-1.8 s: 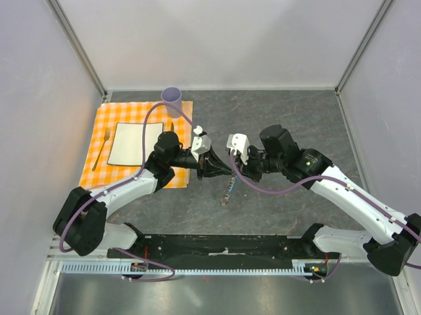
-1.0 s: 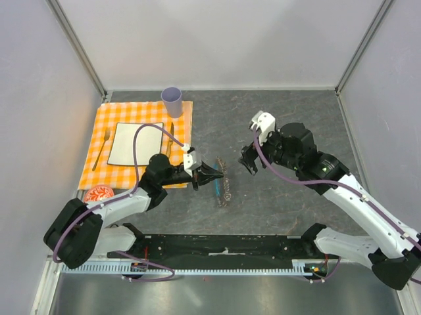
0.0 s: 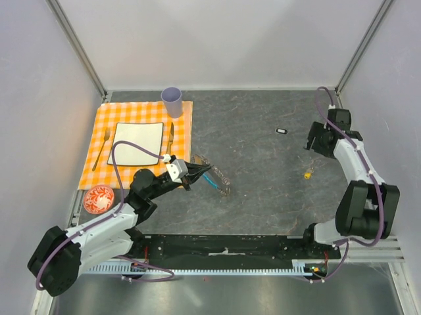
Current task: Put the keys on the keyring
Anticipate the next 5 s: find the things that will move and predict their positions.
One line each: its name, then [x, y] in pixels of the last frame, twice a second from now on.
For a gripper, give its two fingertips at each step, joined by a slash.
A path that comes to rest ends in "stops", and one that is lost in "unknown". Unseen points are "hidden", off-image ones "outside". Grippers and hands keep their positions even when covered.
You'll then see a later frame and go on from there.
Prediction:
large wire keyring with blue handle: [212, 175] [210, 172] [209, 173] [209, 173] [209, 175] [210, 175] [210, 176] [215, 178] [221, 180] [232, 179] [234, 179]
key with yellow tag: [309, 173] [309, 173] [309, 173] [309, 173] [309, 172] [308, 172] [307, 171] [286, 164] [261, 158] [250, 167] [243, 172]
robot's left gripper: [211, 166]/[211, 166] [209, 164]/[209, 164] [208, 164]/[208, 164] [208, 164]/[208, 164] [208, 164]/[208, 164] [208, 164]/[208, 164] [208, 165]/[208, 165] [210, 167]/[210, 167] [221, 170]/[221, 170] [232, 171]/[232, 171] [234, 171]/[234, 171]
robot's right gripper: [308, 149]/[325, 155] [315, 161]/[321, 164] [313, 164]/[317, 166] [313, 166]/[316, 167] [312, 166]/[314, 167] [313, 166]/[313, 167] [311, 164]/[311, 164] [287, 145]/[287, 145] [264, 152]/[264, 152] [252, 162]/[252, 162] [245, 167]/[245, 167]

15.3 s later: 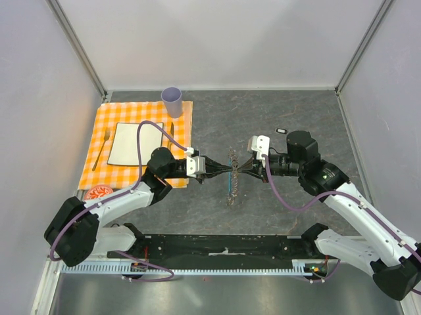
large wire keyring with blue handle: [233, 177] [233, 177] [217, 176] [209, 174] [204, 172] [200, 172] stops
key with yellow tag: [236, 171] [236, 171] [243, 171] [243, 170] [241, 169] [241, 168] [241, 167] [237, 163] [242, 170] [246, 175] [241, 171]
robot's left gripper: [233, 169]/[233, 169] [232, 168]/[232, 168] [218, 166]/[218, 166] [201, 163]/[201, 163] stops
robot's right gripper: [238, 170]/[238, 170] [238, 168]/[238, 168] [244, 164]/[244, 164] [249, 174]/[249, 174] [243, 166]/[243, 166] [245, 162]/[245, 162] [244, 162]/[244, 162] [238, 154]/[238, 154] [247, 155]/[247, 155] [248, 173]/[248, 173] [240, 163]/[240, 163]

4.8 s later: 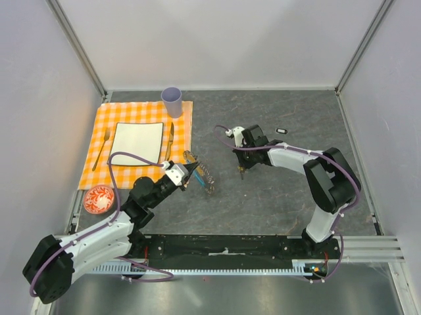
large wire keyring with blue handle: [199, 172] [200, 172] [200, 172] [200, 172] [200, 172] [200, 172] [200, 172] [205, 176] [210, 179] [218, 182] [225, 185]
key with yellow tag: [241, 171] [240, 172] [239, 173] [238, 173] [240, 175] [241, 177] [241, 177] [241, 173] [241, 169] [241, 172] [237, 180]
robot's left gripper: [199, 162]/[199, 162] [199, 162]/[199, 162] [199, 163]/[199, 163] [199, 163]/[199, 163] [199, 163]/[199, 163] [199, 162]/[199, 162] [199, 163]/[199, 163] [200, 163]/[200, 163] [206, 169]/[206, 169] [222, 174]/[222, 174] [226, 180]/[226, 180]
robot's right gripper: [241, 165]/[241, 165] [238, 162]/[238, 162] [236, 166]/[236, 166] [235, 169]/[236, 168] [236, 171]/[237, 170] [237, 171]/[238, 171] [237, 172]/[238, 172] [237, 169]/[237, 169] [243, 161]/[243, 161] [243, 174]/[243, 174] [239, 180]/[239, 180]

